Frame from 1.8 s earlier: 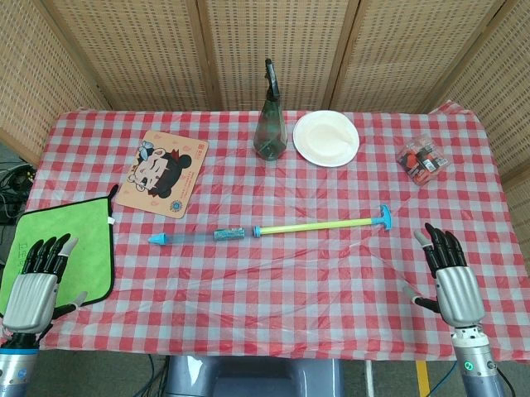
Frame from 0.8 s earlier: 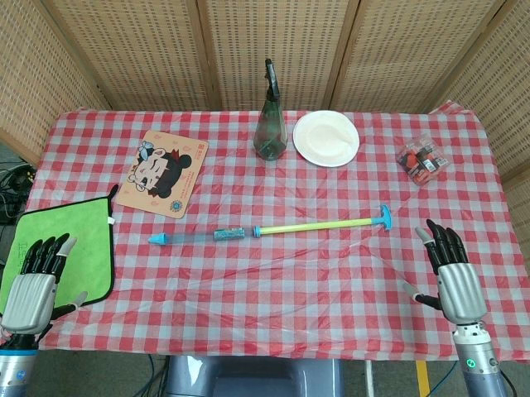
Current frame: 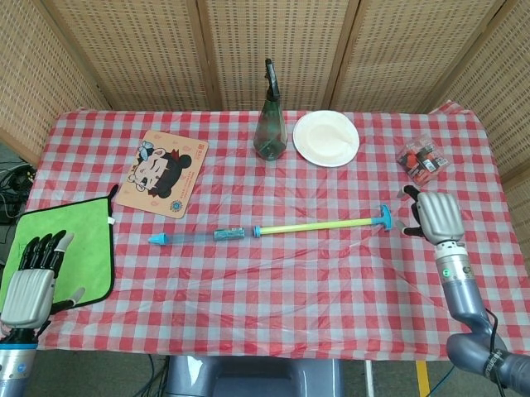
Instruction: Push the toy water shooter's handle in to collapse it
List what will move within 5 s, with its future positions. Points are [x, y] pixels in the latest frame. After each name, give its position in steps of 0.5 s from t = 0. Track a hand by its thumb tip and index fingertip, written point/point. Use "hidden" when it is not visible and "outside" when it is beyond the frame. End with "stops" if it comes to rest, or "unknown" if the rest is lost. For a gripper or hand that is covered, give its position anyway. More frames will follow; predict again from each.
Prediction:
blue and yellow toy water shooter: [271, 229] [271, 229] [271, 229] [271, 229] [271, 229] [268, 231] [267, 224] [271, 209] [275, 202] [277, 201] [279, 201]
left robot hand: [83, 289]/[72, 233] [82, 285]/[71, 230] [81, 285]/[70, 229] [82, 285]/[72, 230] [84, 285]/[74, 230] [84, 285]/[74, 230] [84, 284]/[73, 228] [95, 264]/[85, 207] [106, 239]/[101, 185] [120, 218]/[121, 179] [130, 207]/[134, 178]
right robot hand: [398, 222]/[398, 196] [387, 223]/[387, 199] [378, 227]/[380, 207] [374, 227]/[374, 211] [373, 228]/[373, 214] [371, 229]/[371, 216] [373, 224]/[373, 211] [380, 219]/[382, 206] [385, 217]/[387, 204] [388, 216]/[390, 204] [391, 216]/[392, 204]

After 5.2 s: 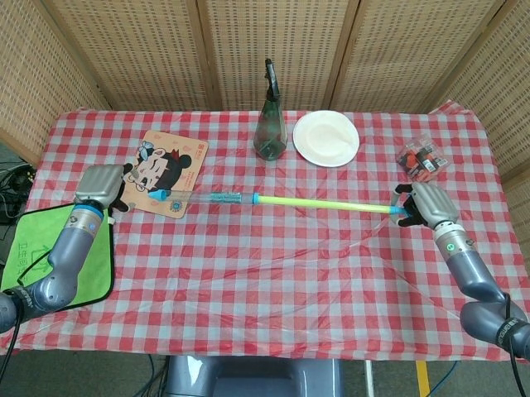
blue and yellow toy water shooter: [280, 201] [281, 203] [279, 202] [276, 203] [276, 206] [275, 211] [272, 217] [267, 223] [265, 228] [263, 232] [257, 234]
left robot hand: [133, 205]/[137, 176] [141, 205]/[146, 179] [150, 205]/[155, 184] [155, 205]/[160, 185] [158, 207]/[161, 191] [161, 211]/[164, 196] [169, 217]/[173, 203] [177, 221]/[180, 205] [184, 225]/[186, 210] stops
right robot hand: [392, 217]/[393, 204] [392, 218]/[393, 206] [391, 218]/[392, 206] [390, 219]/[390, 207] [390, 220]/[389, 208] [383, 222]/[383, 210] [369, 229]/[368, 217] [352, 239]/[349, 227] [340, 245]/[337, 233] [332, 249]/[329, 237] [323, 253]/[320, 240]

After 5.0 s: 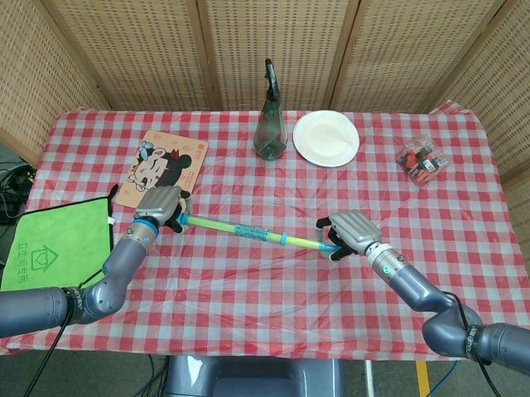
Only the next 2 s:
blue and yellow toy water shooter: [257, 234] [257, 236] [275, 241] stops
left robot hand: [186, 227]/[189, 212] [188, 229]/[191, 215] [184, 236]/[191, 191] [166, 234]/[172, 182] [106, 265]/[100, 212]
right robot hand: [322, 253]/[320, 241] [321, 255]/[319, 242] [335, 256]/[318, 220] [358, 253]/[349, 198] [397, 270]/[407, 213]

